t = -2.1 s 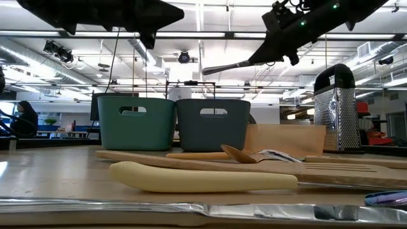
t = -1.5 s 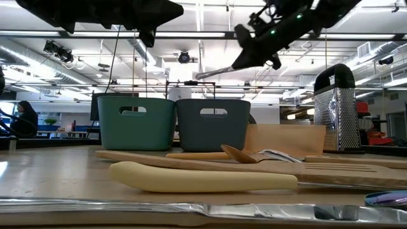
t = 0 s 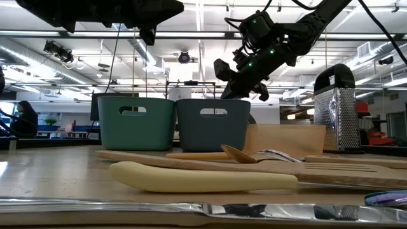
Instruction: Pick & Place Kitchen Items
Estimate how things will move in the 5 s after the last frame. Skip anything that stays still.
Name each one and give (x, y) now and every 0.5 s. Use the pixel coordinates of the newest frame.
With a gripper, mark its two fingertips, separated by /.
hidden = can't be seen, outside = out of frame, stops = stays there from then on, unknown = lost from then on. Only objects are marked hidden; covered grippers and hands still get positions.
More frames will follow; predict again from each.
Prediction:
robot's left gripper: (182, 7)/(182, 7) (182, 7)/(182, 7) (182, 9)/(182, 8) (180, 18)/(180, 18) (177, 14)/(177, 13) (173, 10)/(173, 10) (172, 15)/(172, 15) (174, 57)/(174, 56) (189, 91)/(184, 90) (208, 121)/(202, 122) (221, 140)/(216, 144)
robot's right gripper: (221, 97)/(221, 97) (218, 95)/(220, 96) (211, 92)/(214, 94) (202, 71)/(205, 74) (201, 49)/(202, 53) (207, 39)/(207, 44) (223, 45)/(222, 51) (235, 47)/(233, 53) (246, 44)/(245, 49) (258, 36)/(257, 41) (261, 35)/(260, 40)

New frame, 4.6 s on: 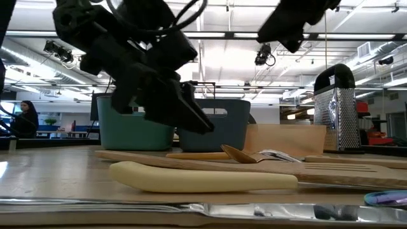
fork with wooden handle: (233, 156) (233, 156) (233, 156) (233, 156) (232, 156) (231, 156) (220, 129) (210, 102) (189, 68) (165, 44) (144, 49)
robot's left gripper: (210, 127)/(204, 129) (221, 145)/(216, 150) (222, 156)/(218, 162) (221, 158)/(218, 161) (218, 161)/(217, 163) (221, 158)/(220, 160) (215, 141)/(214, 142) (203, 105)/(202, 105) (180, 72)/(178, 71) (160, 47)/(160, 45) (143, 50)/(145, 49)

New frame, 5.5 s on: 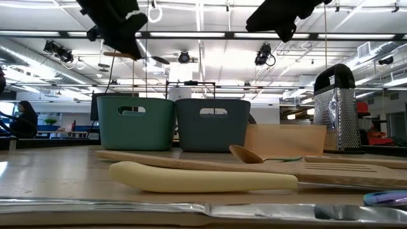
fork with wooden handle: (136, 57) (137, 76) hidden hidden hidden hidden hidden hidden hidden hidden hidden
robot's left gripper: (136, 58)/(139, 58) (136, 77)/(139, 77) (130, 104)/(134, 103) (132, 107)/(136, 106) (132, 108)/(137, 106) (149, 98)/(154, 96) (161, 90)/(162, 85) (170, 57)/(169, 50) (168, 46)/(166, 38) stops
robot's right gripper: (248, 24)/(247, 29) (246, 21)/(245, 26) (246, 21)/(245, 26) (243, 19)/(242, 24) (243, 19)/(242, 23) (243, 19)/(242, 24) (245, 23)/(244, 28) (252, 45)/(252, 49) (255, 95)/(253, 98) (266, 136)/(259, 135) (271, 143)/(262, 140)

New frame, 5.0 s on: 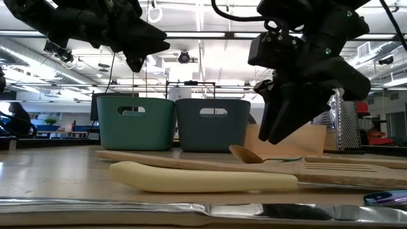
gold spoon with green handle: (263, 157) (263, 157) (263, 157) (263, 157) (263, 157) (263, 157) (265, 150) (261, 134) (239, 85) (223, 42) (212, 18)
robot's left gripper: (168, 46)/(166, 37) (168, 46)/(166, 37) (168, 46)/(166, 37) (168, 46)/(166, 37) (168, 46)/(166, 37) (168, 46)/(166, 37) (168, 46)/(166, 37) (168, 46)/(166, 37) (168, 46)/(166, 37) (169, 46)/(166, 38) (172, 36)/(169, 28)
robot's right gripper: (271, 143)/(262, 140) (272, 146)/(262, 143) (272, 168)/(261, 162) (276, 175)/(266, 169) (276, 175)/(267, 171) (273, 174)/(272, 174) (265, 159)/(265, 159) (256, 137)/(256, 137) (238, 86)/(238, 86) (215, 39)/(215, 39) (203, 8)/(203, 8)

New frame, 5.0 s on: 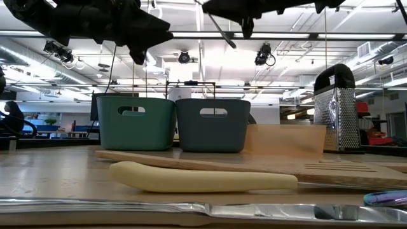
gold spoon with green handle: (212, 18) (208, 4) (208, 4) (208, 4) (208, 4) (208, 4) (208, 7) (197, 11) (174, 22) (154, 46) (144, 69)
robot's left gripper: (172, 36)/(169, 28) (175, 23)/(174, 14) (185, 22)/(183, 14) (205, 22)/(205, 14) (220, 12)/(220, 4) (220, 16)/(220, 14) (220, 19)/(220, 17) (213, 26)/(214, 24) (180, 30)/(181, 29) (158, 58)/(159, 57) (144, 80)/(146, 79)
robot's right gripper: (203, 8)/(203, 8) outside outside outside outside outside outside stops

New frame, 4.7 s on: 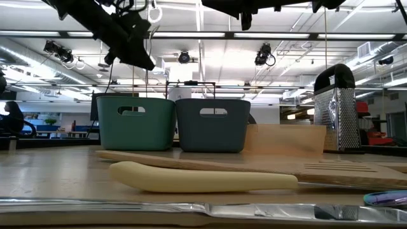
gold spoon with green handle: (149, 57) (140, 77) (138, 91) (136, 108) hidden hidden hidden hidden hidden hidden hidden
robot's left gripper: (152, 68)/(154, 67) (139, 87)/(140, 87) (136, 98)/(137, 98) (136, 119)/(138, 118) (135, 128)/(137, 127) (138, 126)/(142, 124) (146, 100)/(149, 97) (157, 64)/(158, 59) (149, 37)/(146, 30) (136, 50)/(131, 42) (105, 56)/(95, 43)
robot's right gripper: outside/(202, 1) outside/(202, 1) outside/(202, 0) outside/(202, 0) outside/(202, 0) outside/(202, 2) (202, 6)/(203, 8) (205, 16)/(205, 19) (210, 16)/(210, 20) (215, 6)/(215, 9) (217, 7)/(216, 10)

